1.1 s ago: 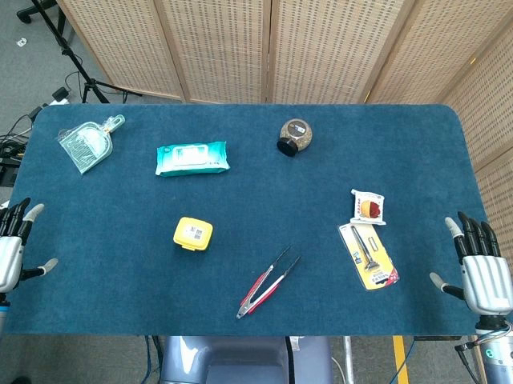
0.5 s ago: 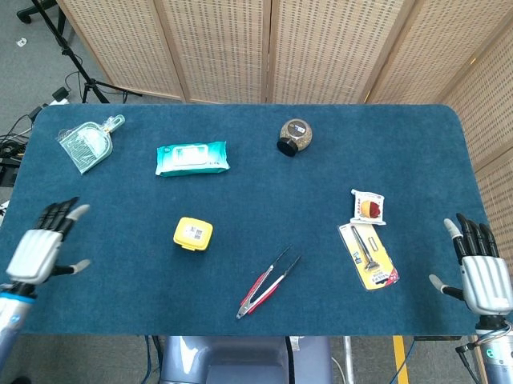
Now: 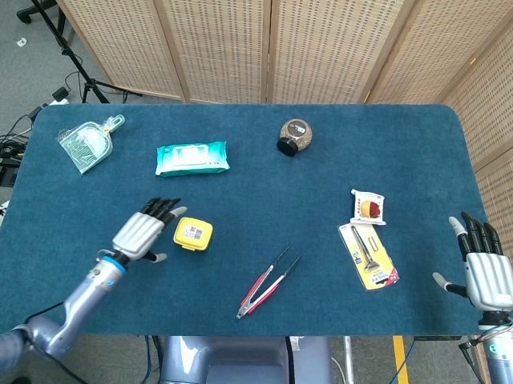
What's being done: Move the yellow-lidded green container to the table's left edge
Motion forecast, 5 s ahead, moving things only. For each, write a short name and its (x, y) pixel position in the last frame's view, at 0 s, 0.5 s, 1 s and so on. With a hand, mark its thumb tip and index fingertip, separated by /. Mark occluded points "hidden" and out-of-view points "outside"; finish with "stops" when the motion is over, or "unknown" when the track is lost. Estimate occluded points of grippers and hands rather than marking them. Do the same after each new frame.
yellow-lidded green container: (193, 234) (193, 234) (151, 226) (77, 243) (79, 253) (86, 259) (86, 259) (82, 261) (80, 257) (83, 253) (83, 253)
left robot hand: (165, 256)/(186, 208) (192, 254)/(208, 222) (154, 245)/(166, 210) (80, 262)/(87, 225) (73, 273)/(81, 229) (71, 281)/(77, 229) (81, 279)/(89, 235) (82, 278)/(88, 243) (80, 265)/(87, 231) (73, 264)/(82, 220) (69, 270)/(77, 218)

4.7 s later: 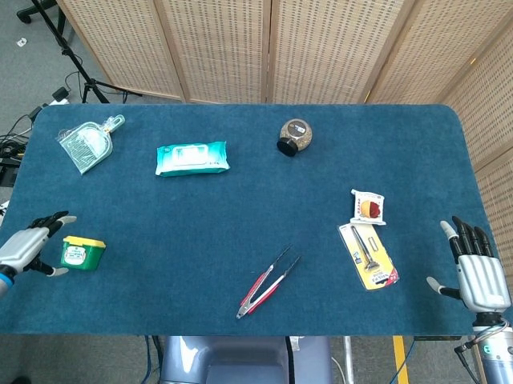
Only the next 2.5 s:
yellow-lidded green container: (83, 253) (83, 253) (83, 252) (82, 252) (82, 264) (86, 257)
left robot hand: (67, 270)/(76, 218) (70, 270)/(77, 218) (72, 270)/(79, 222) (72, 268)/(79, 233) (71, 277)/(82, 244) (79, 262)/(90, 229)

